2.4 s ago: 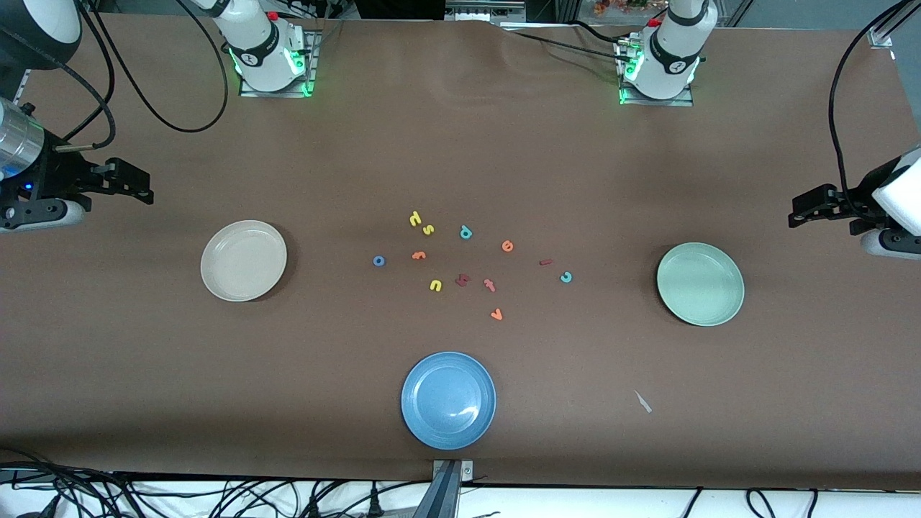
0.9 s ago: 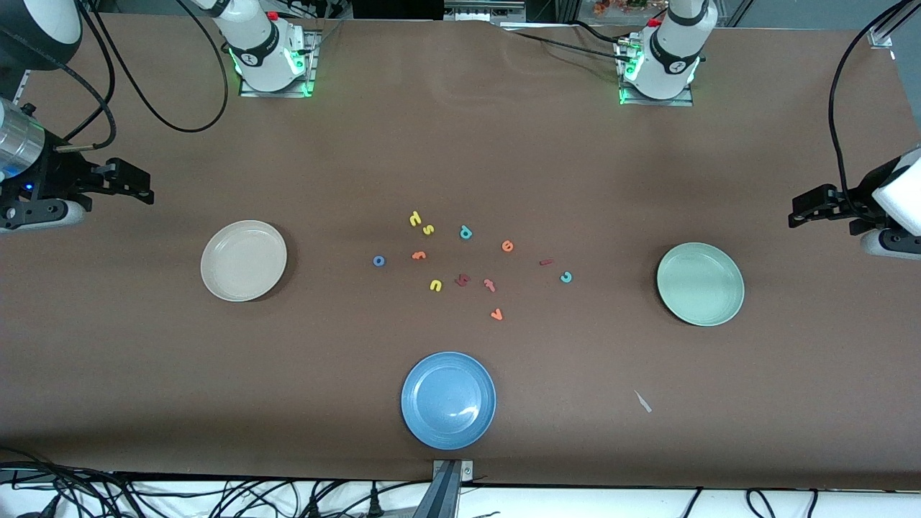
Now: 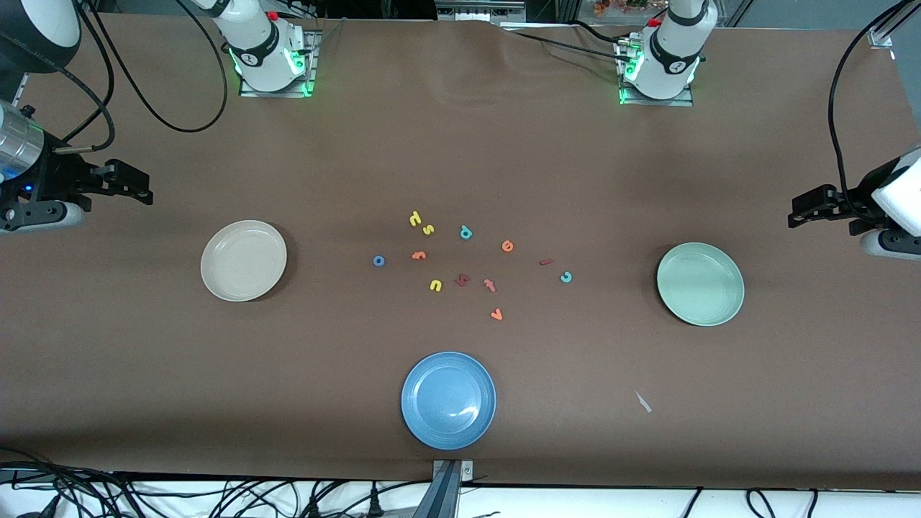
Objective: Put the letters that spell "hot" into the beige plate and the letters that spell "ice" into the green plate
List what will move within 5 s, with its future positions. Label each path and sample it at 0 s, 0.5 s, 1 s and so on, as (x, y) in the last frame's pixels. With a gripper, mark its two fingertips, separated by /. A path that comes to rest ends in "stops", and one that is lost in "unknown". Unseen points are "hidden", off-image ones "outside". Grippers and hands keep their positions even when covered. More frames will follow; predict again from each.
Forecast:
robot's left gripper: (792, 222)/(848, 228) (786, 222)/(843, 229) (705, 245)/(753, 238) (619, 281)/(658, 263) (575, 292)/(608, 274) (552, 287)/(582, 271) (555, 281)/(580, 268) (555, 282)/(577, 272) (557, 281)/(571, 274) (563, 279)/(572, 274) (638, 257)/(649, 253)
robot's right gripper: (93, 205)/(149, 199) (78, 208)/(134, 203) (74, 207)/(130, 203) (113, 200)/(168, 188) (161, 215)/(211, 203) (264, 239)/(311, 233) (313, 250)/(356, 247) (344, 260)/(381, 258) (353, 256)/(389, 252) (359, 255)/(392, 251) (364, 256)/(390, 252)

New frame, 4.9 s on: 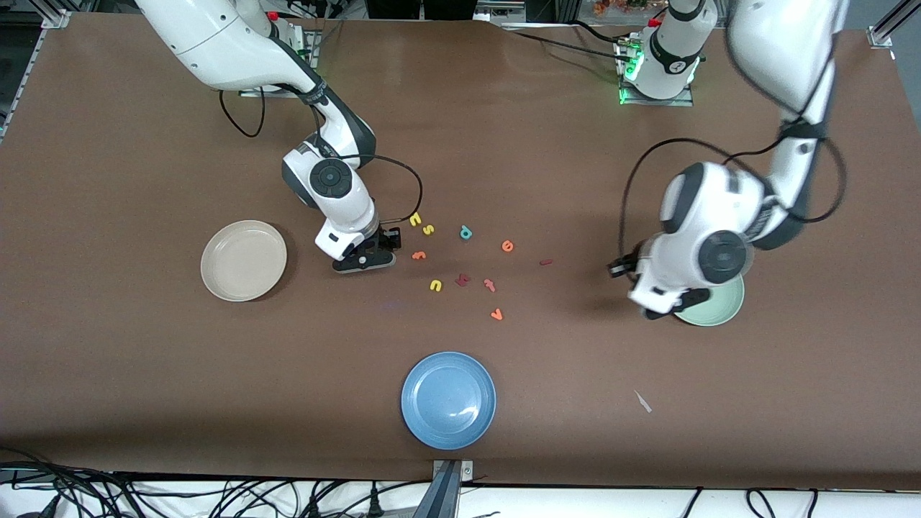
robot's left gripper: (624, 261)/(635, 257) (683, 253)/(694, 251) (673, 261)/(687, 258) (652, 270)/(691, 261) (558, 263)/(595, 253) (534, 267)/(564, 257) (533, 266)/(559, 256) stops
robot's right gripper: (363, 256)/(389, 252) (366, 260)/(391, 256) (371, 260)/(391, 257) (377, 262)/(388, 260) (369, 266)/(380, 264) (284, 262)/(297, 259) (230, 249)/(243, 245) (224, 250)/(257, 241) (301, 236)/(336, 233) (371, 225)/(407, 217) (394, 225)/(428, 213)

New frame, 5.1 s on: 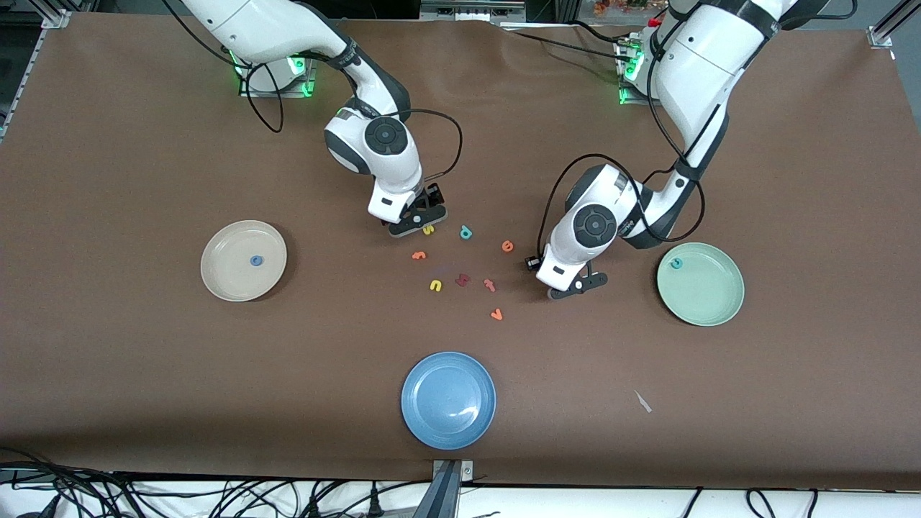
robot's left gripper: (537, 266)/(556, 260) (540, 266)/(553, 262) (542, 266)/(552, 263) (571, 273)/(583, 270) (665, 263)/(677, 261) (705, 254)/(717, 253) (693, 264)/(722, 261) (611, 270)/(648, 258) (523, 264)/(553, 245) (499, 261)/(522, 240) (500, 261)/(517, 244)
robot's right gripper: (397, 224)/(429, 212) (397, 226)/(426, 213) (400, 228)/(423, 218) (405, 227)/(417, 222) (399, 233)/(408, 230) (334, 255)/(345, 251) (258, 255)/(268, 250) (250, 251)/(272, 241) (294, 255)/(316, 246) (361, 252)/(384, 247) (388, 254)/(411, 251)

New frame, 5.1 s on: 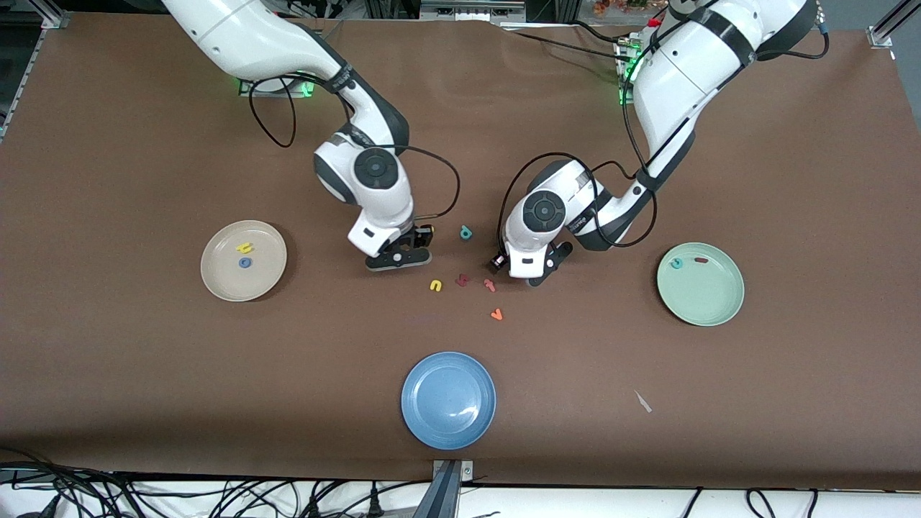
robot's left gripper: (500, 261)/(517, 244) (500, 259)/(515, 244) (502, 256)/(512, 246) (499, 257)/(515, 241) (502, 253)/(510, 244) (508, 267)/(517, 258) (596, 284)/(606, 274) (706, 270)/(719, 264) (689, 282)/(707, 275) (695, 295)/(733, 281) (747, 281)/(797, 267)
robot's right gripper: (392, 254)/(414, 251) (400, 260)/(423, 258) (403, 260)/(426, 258) (407, 256)/(431, 254) (409, 257)/(428, 255) (410, 261)/(423, 259) (365, 273)/(380, 270) (259, 259)/(274, 252) (225, 237)/(247, 227) (214, 243)/(254, 225) (196, 247)/(241, 229)

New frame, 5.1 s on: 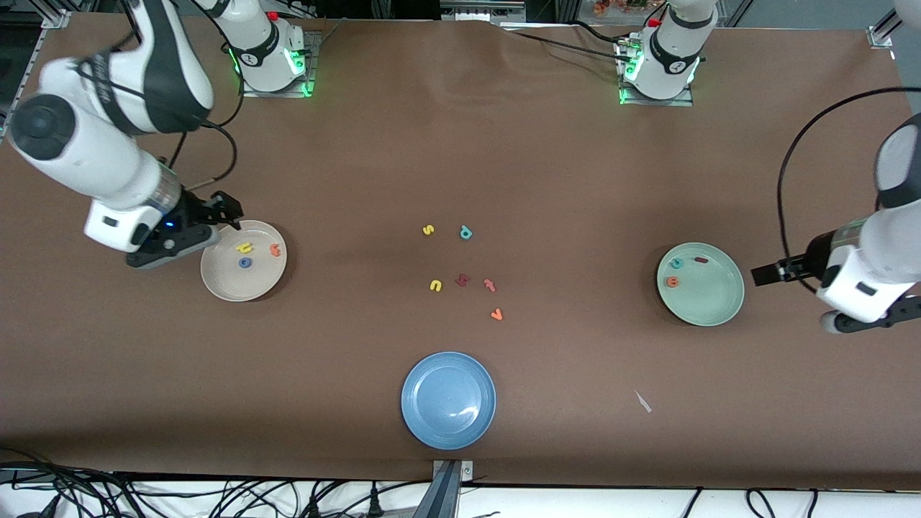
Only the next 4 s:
robot's left gripper: (756, 276)/(808, 264) (769, 258)/(828, 253) (760, 257)/(819, 253) (740, 250)/(800, 249) (754, 243)/(814, 243) (752, 234)/(814, 237) stops
robot's right gripper: (188, 243)/(234, 226) (114, 196)/(168, 182) (107, 184)/(162, 173) (104, 184)/(159, 173) (101, 184)/(157, 174) (97, 187)/(152, 177) stops

